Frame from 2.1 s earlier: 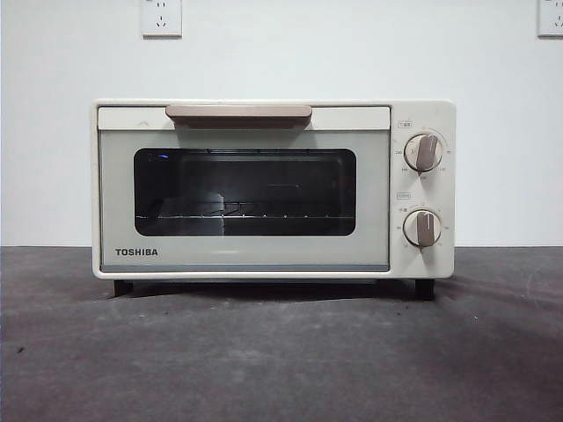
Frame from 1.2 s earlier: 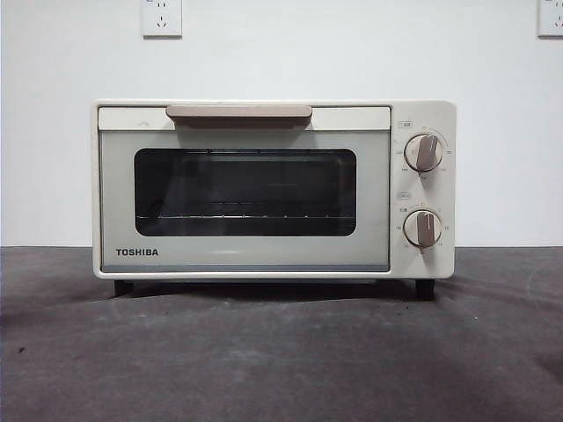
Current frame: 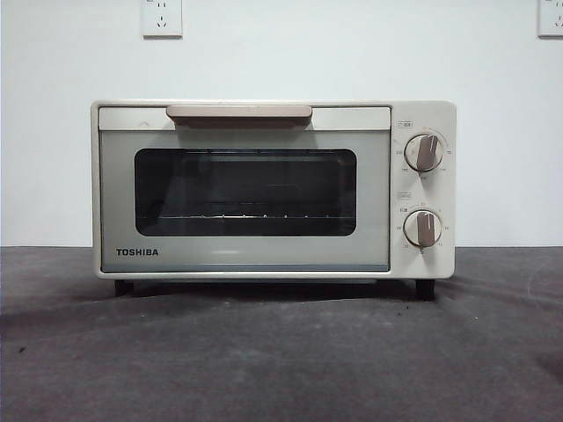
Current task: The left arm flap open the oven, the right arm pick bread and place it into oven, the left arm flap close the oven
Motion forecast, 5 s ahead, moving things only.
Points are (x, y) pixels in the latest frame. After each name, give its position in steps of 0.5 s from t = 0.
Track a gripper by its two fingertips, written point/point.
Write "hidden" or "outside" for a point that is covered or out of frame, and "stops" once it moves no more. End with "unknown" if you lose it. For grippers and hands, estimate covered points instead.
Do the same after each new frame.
golden bread roll: hidden hidden hidden hidden hidden hidden hidden (561, 186) (559, 57) hidden hidden
left gripper: outside outside outside outside outside outside outside outside outside (207, 60)/(215, 53) (220, 104)/(229, 98)

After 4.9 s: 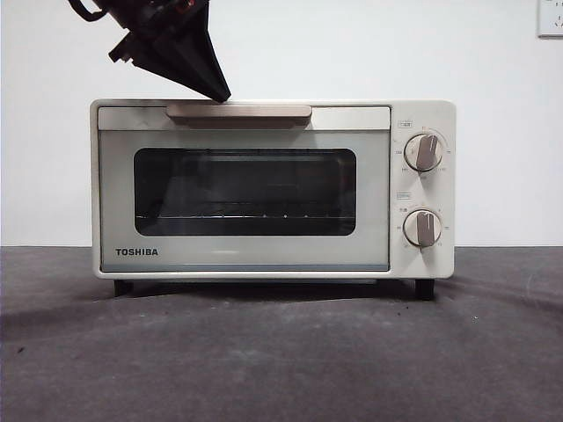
oven door with glass window: (245, 188) (244, 188) (243, 189) (239, 197) (236, 211) (232, 264) (231, 296) stops
golden bread roll: hidden hidden hidden hidden hidden hidden hidden (468, 26) (346, 96) (280, 153) (279, 174)
left gripper: (221, 102)/(230, 95) (221, 109)/(229, 104) (222, 116)/(231, 110) (215, 146)/(224, 139) (208, 187)/(219, 179) (198, 255)/(210, 247) (178, 163)/(189, 154) outside outside outside outside
right gripper: outside outside outside outside outside outside outside (411, 7)/(497, 16) (316, 67)/(371, 91) (267, 126)/(302, 154) (264, 149)/(301, 177)

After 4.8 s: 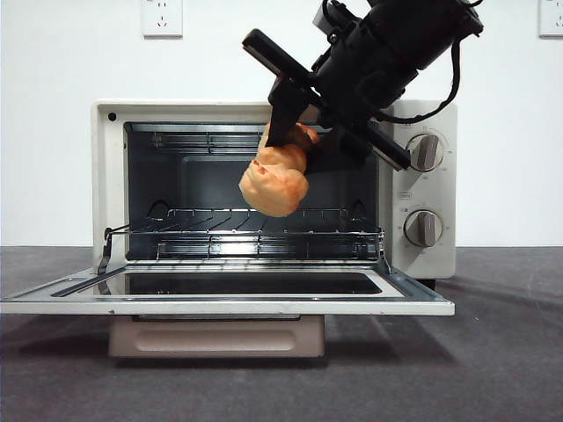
oven door with glass window: (230, 301) (230, 301) (230, 301) (230, 301) (230, 301) (230, 301) (230, 301) (231, 300) (232, 294) (235, 247) (242, 200)
golden bread roll: (277, 171) (283, 179) (289, 187) (290, 202) (290, 202) (290, 202) (290, 202) (290, 202) (292, 201) (293, 192) (292, 192)
left gripper: outside outside outside outside outside (17, 157)/(33, 151) outside outside (4, 338)/(17, 329) (36, 285)/(45, 278) (94, 165)/(99, 160)
right gripper: (266, 147)/(298, 173) (260, 152)/(307, 184) (255, 155)/(315, 193) (258, 125)/(325, 169) outside outside outside outside outside outside outside

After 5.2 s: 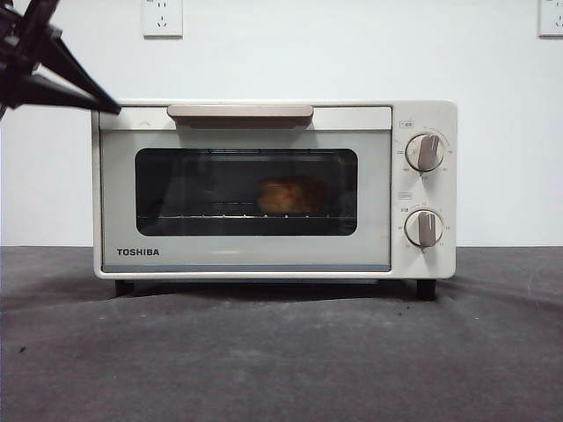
left gripper: (116, 113)/(121, 108) (114, 12)/(118, 8) outside outside outside outside outside outside outside outside outside

